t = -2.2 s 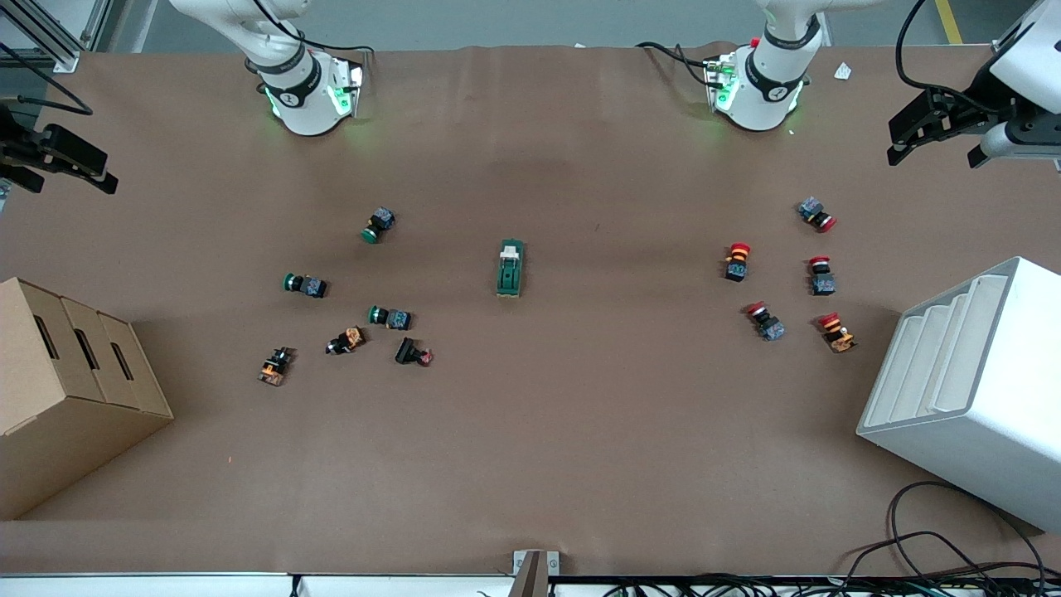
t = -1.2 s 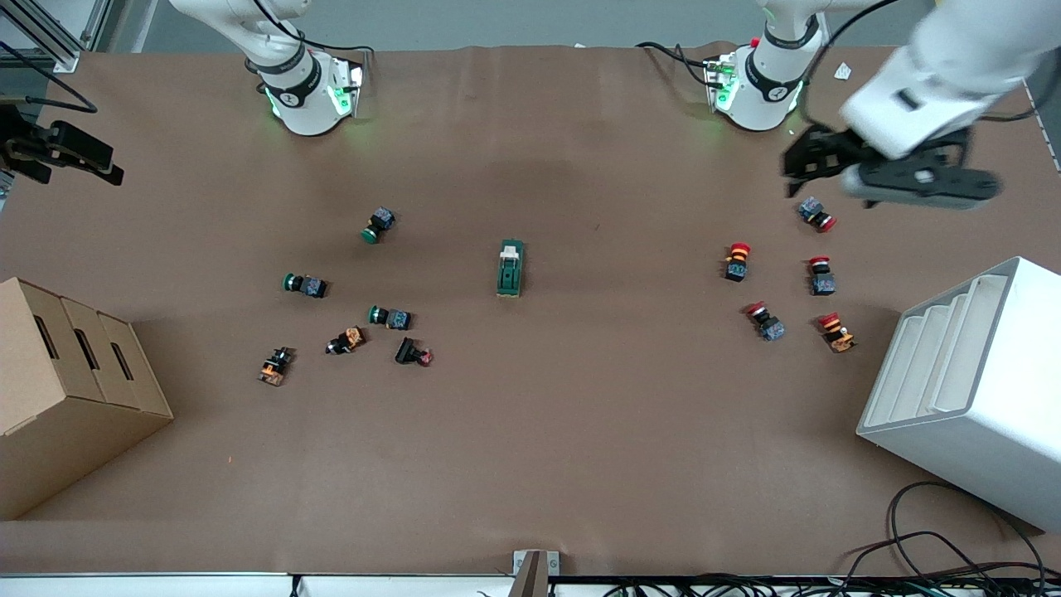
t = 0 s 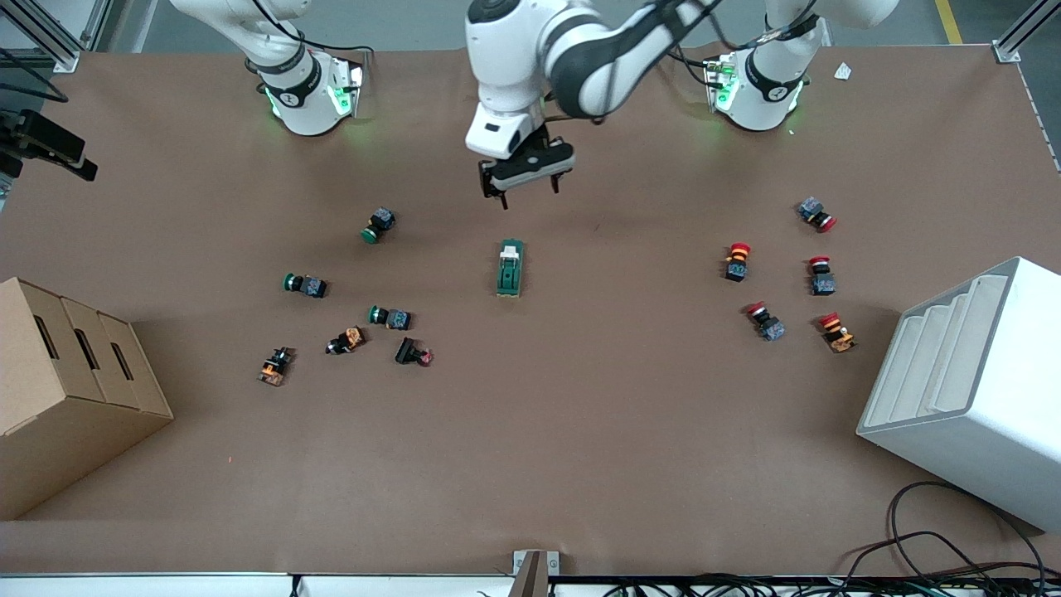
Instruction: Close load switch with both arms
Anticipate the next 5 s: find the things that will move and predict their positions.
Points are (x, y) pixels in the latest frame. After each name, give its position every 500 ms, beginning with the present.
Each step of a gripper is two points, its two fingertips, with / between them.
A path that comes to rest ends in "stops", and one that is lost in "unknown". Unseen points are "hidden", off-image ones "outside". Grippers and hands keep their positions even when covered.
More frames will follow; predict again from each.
white load switch lever: (509, 252) (509, 252) (509, 252) (509, 252) (509, 252) (509, 252) (509, 252) (509, 252) (508, 255) (507, 265) (506, 279)
robot's left gripper: (505, 205)/(552, 190) (485, 213)/(525, 201) (491, 223)/(531, 220) (493, 233)/(533, 232) (496, 236)/(535, 236) stops
robot's right gripper: (21, 171)/(91, 174) (18, 182)/(86, 187) (122, 208)/(172, 222) (277, 228)/(321, 254) (413, 225)/(451, 248) (470, 244)/(502, 268) (496, 244)/(527, 265) (507, 244)/(535, 264) (512, 245)/(540, 267) (514, 264)/(539, 287) (510, 275)/(535, 299)

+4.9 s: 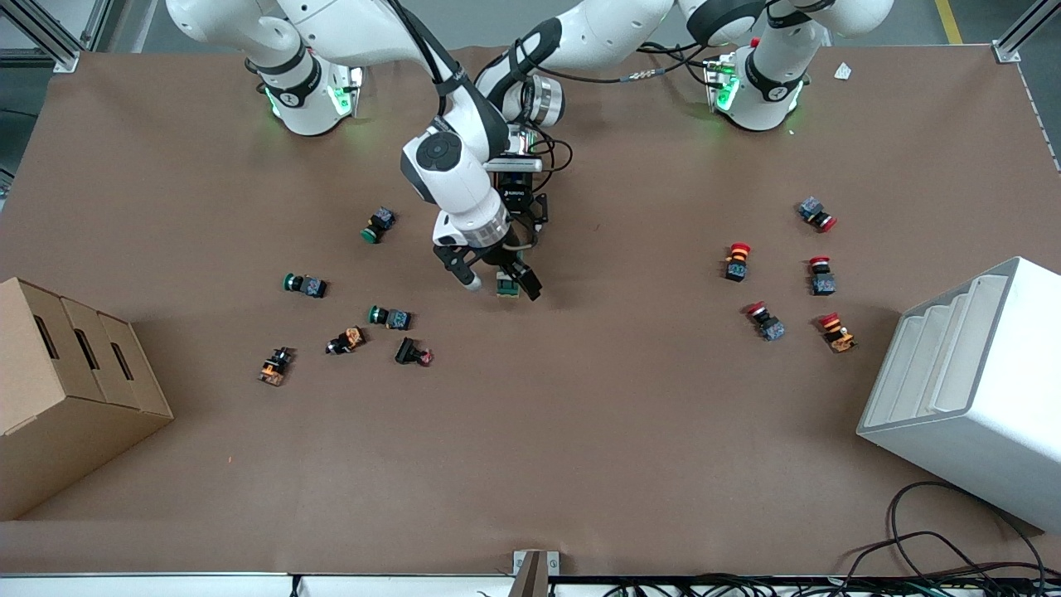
robot's left gripper: (493, 241)/(532, 243) (494, 243)/(533, 244) (494, 243)/(533, 244) (497, 241)/(536, 239) (479, 230)/(520, 219) (496, 252)/(542, 233) (596, 297)/(650, 272) (750, 333)/(812, 311) (859, 301)/(928, 293) (902, 224)/(976, 222) (903, 195)/(976, 197)
robot's right gripper: (510, 272)/(535, 296) (511, 288)/(536, 313) (487, 305)/(516, 330) (353, 317)/(396, 334) (188, 294)/(243, 299) (80, 268)/(144, 268) (53, 260)/(120, 262) (63, 255)/(131, 254) (53, 244)/(122, 244) (45, 204)/(117, 203) (28, 184)/(103, 184)

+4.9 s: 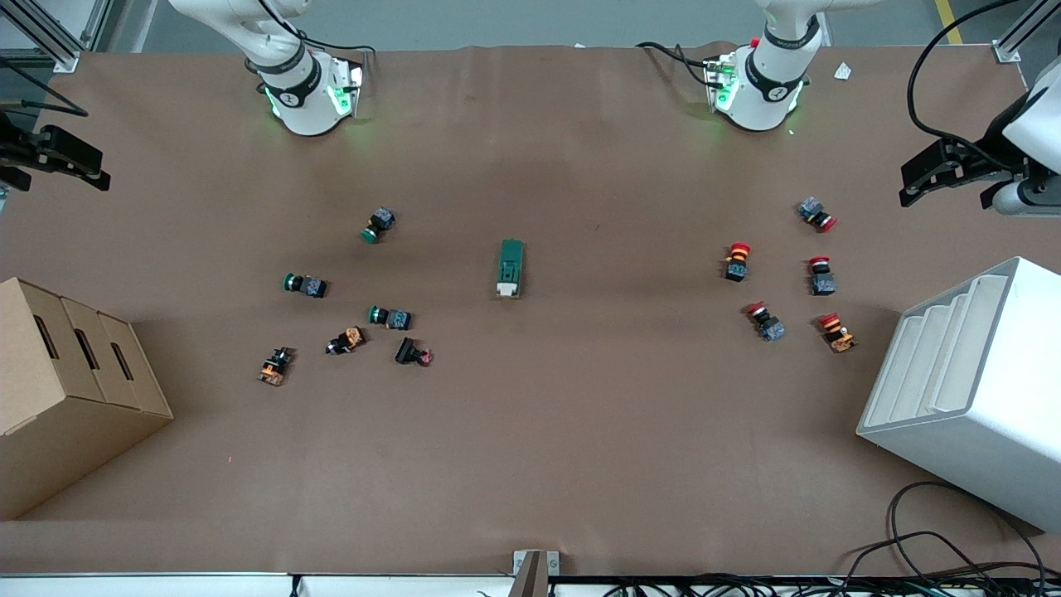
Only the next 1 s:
robot's left gripper: (905, 201)/(980, 202) (894, 184)/(965, 187) (893, 174)/(965, 177)

